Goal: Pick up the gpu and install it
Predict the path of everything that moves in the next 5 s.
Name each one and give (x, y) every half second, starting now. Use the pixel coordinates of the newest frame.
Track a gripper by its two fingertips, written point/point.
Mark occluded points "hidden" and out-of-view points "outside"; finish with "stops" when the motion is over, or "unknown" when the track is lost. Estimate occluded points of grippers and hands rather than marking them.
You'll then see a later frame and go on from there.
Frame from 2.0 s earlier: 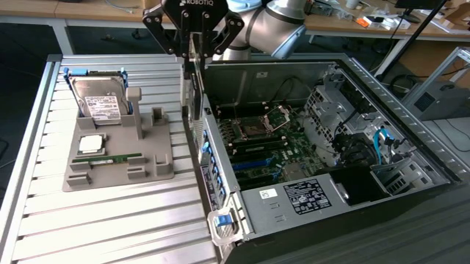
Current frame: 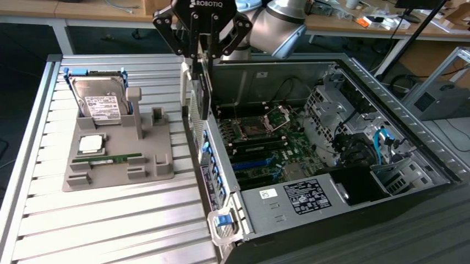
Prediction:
graphics card: (203, 84) (205, 84) (207, 84) (209, 84) (211, 84) (213, 85) (215, 85) (218, 86) (220, 86) (222, 86) (225, 86)
gripper: (207, 76)/(196, 76) (209, 76)/(198, 76) (210, 76)/(200, 76) (212, 76)/(202, 76) (214, 76)/(203, 76) (216, 76)/(205, 76) (218, 76)/(208, 76) (221, 77)/(210, 77) (223, 77)/(213, 77) (225, 77)/(215, 77) (228, 77)/(218, 77)

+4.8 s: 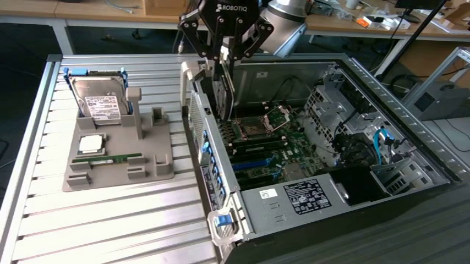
graphics card: (223, 86) (226, 86) (229, 86) (231, 86) (233, 86) (235, 86) (237, 86) (240, 86) (242, 86) (245, 87) (247, 87)
gripper: (227, 77)/(217, 77) (230, 77)/(220, 77) (232, 77)/(223, 77) (235, 77)/(225, 77) (237, 77)/(227, 77) (239, 77)/(230, 77) (241, 77)/(232, 78) (243, 78)/(234, 78) (246, 78)/(237, 78) (248, 78)/(239, 79) (251, 79)/(241, 79)

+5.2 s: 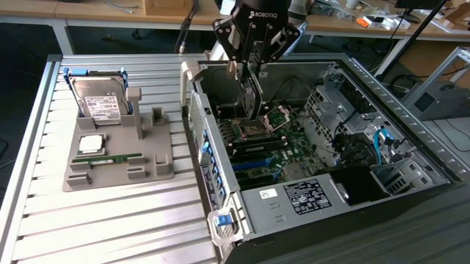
graphics card: (248, 87) (251, 88) (253, 88) (256, 89) (258, 89) (259, 90) (260, 91) (262, 92) (264, 93) stops
gripper: (252, 79)/(242, 79) (254, 79)/(244, 79) (256, 80)/(247, 80) (259, 80)/(250, 80) (261, 81)/(252, 81) (262, 82)/(253, 82) (264, 82)/(255, 83) (265, 83)/(257, 83) (267, 84)/(258, 84) stops

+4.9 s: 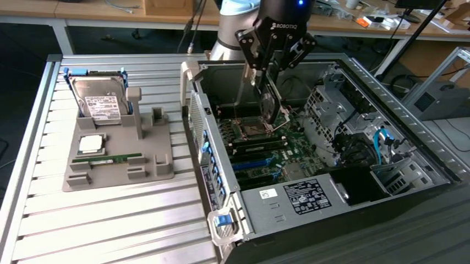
graphics card: (265, 94) (266, 95) (268, 96) (269, 96) (270, 97) (271, 98) (272, 98) (272, 99) stops
gripper: (269, 85)/(260, 85) (271, 86)/(262, 86) (272, 87)/(263, 87) (273, 88)/(265, 88) (274, 88)/(266, 89) (275, 89)/(267, 89) (276, 90)/(267, 90) (277, 91)/(268, 91) stops

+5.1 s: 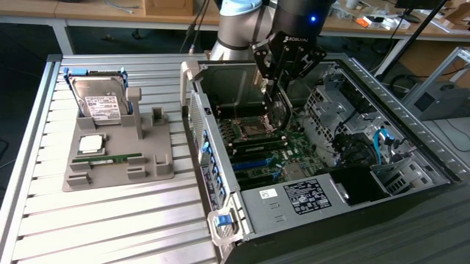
graphics card: (275, 102) (276, 103) (276, 104) (277, 105) (278, 106) (278, 106) (278, 107) (279, 108) stops
gripper: (280, 93)/(271, 93) (280, 94)/(272, 94) (281, 95)/(272, 95) (281, 96)/(273, 96) (281, 97)/(273, 97) (282, 97)/(274, 98) (282, 98)/(274, 99) (283, 99)/(275, 99) (283, 100)/(276, 100) stops

